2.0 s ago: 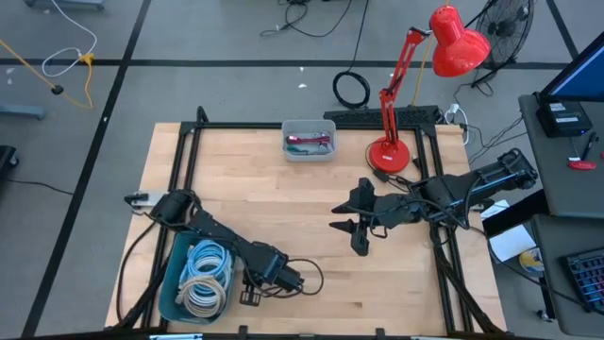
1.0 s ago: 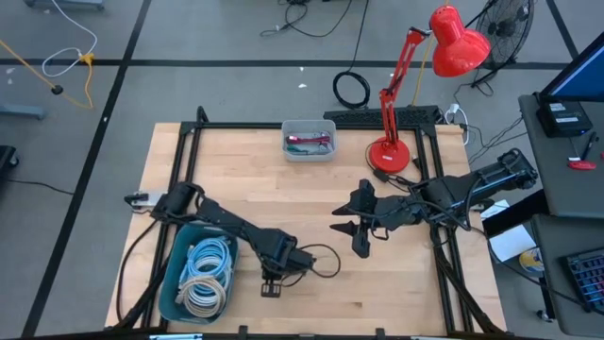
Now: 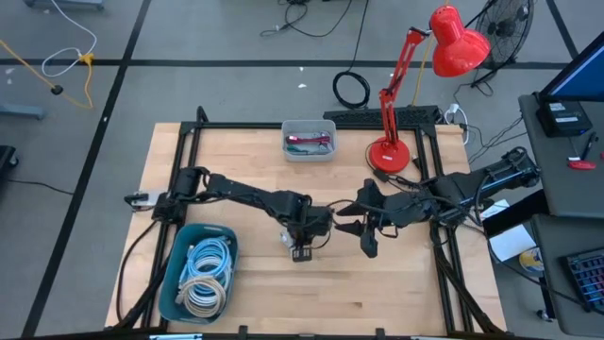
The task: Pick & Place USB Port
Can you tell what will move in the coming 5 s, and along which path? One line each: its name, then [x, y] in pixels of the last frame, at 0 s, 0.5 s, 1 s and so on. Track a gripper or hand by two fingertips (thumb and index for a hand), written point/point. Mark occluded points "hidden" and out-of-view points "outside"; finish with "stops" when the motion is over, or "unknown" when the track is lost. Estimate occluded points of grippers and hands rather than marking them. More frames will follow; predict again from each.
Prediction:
small white USB cable: [292, 247] [292, 247] [292, 247] [292, 247] [292, 247] hidden hidden hidden hidden [258, 199] [270, 155]
robot's left gripper: [305, 245]/[305, 245] [299, 232]/[299, 232] [279, 244]/[279, 244] [259, 255]/[259, 256] [246, 258]/[246, 258] [239, 262]/[239, 263] stops
robot's right gripper: [335, 226]/[337, 214] [344, 235]/[344, 223] [316, 242]/[318, 232] [286, 249]/[289, 241] [286, 243]/[292, 234] [289, 251]/[296, 241] [287, 252]/[294, 243] [290, 248]/[293, 244] [287, 247]/[289, 245] [263, 227]/[264, 226] [268, 156]/[269, 155]

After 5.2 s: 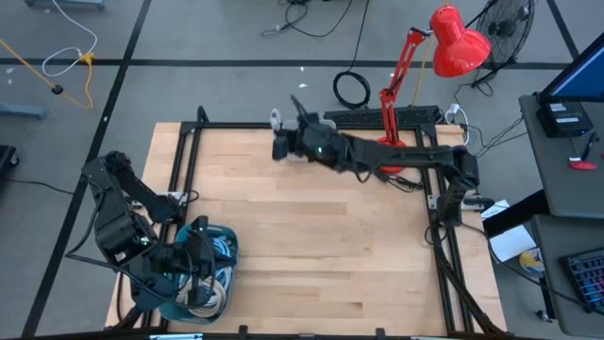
small white USB cable: [277, 126] [308, 84] [322, 71] [310, 103] [311, 135] [311, 143] stops
human hand: outside outside [325, 326]/[332, 319] outside [338, 338]/[339, 333] [337, 338]/[339, 335] [334, 338]/[336, 331] [333, 337]/[335, 330] [331, 336]/[334, 328] [328, 334]/[334, 325] [325, 334]/[332, 325]
robot's left gripper: [237, 263]/[237, 263] [238, 260]/[238, 260] [248, 237]/[248, 237] [266, 202]/[266, 202] [268, 195]/[268, 195] stops
robot's right gripper: [276, 132]/[277, 131] [306, 91]/[308, 91] [321, 75]/[323, 75] [311, 103]/[312, 102] [310, 134]/[311, 133] [312, 142]/[312, 141] [313, 147]/[313, 146] [312, 146]/[312, 144] [313, 149]/[313, 148] [313, 146]/[313, 145] [312, 145]/[313, 138]

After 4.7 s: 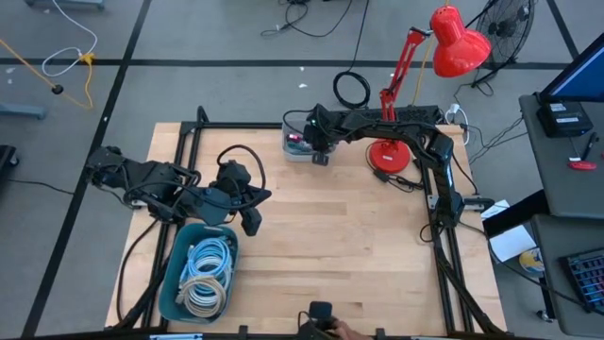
robot's left gripper: [271, 192]/[271, 192] [272, 191]/[272, 191] [259, 171]/[259, 171] [214, 151]/[214, 151] [199, 159]/[199, 159] [201, 173]/[201, 173] [197, 175]/[197, 175] stops
robot's right gripper: [313, 144]/[313, 141] [309, 143]/[311, 135] [302, 135]/[304, 128] [329, 146]/[329, 144] [348, 167]/[348, 167] [364, 185]/[364, 184] [373, 194]/[373, 194] [378, 202]/[378, 202] [377, 207]/[377, 207] [376, 205]/[376, 205] [377, 212]/[377, 212]

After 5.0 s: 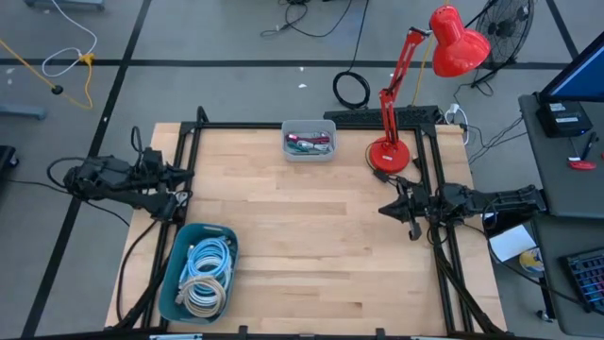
robot's left gripper: [196, 174]/[196, 174] [218, 190]/[218, 190] [234, 212]/[234, 212] [235, 212]/[235, 212] [239, 204]/[239, 205] stops

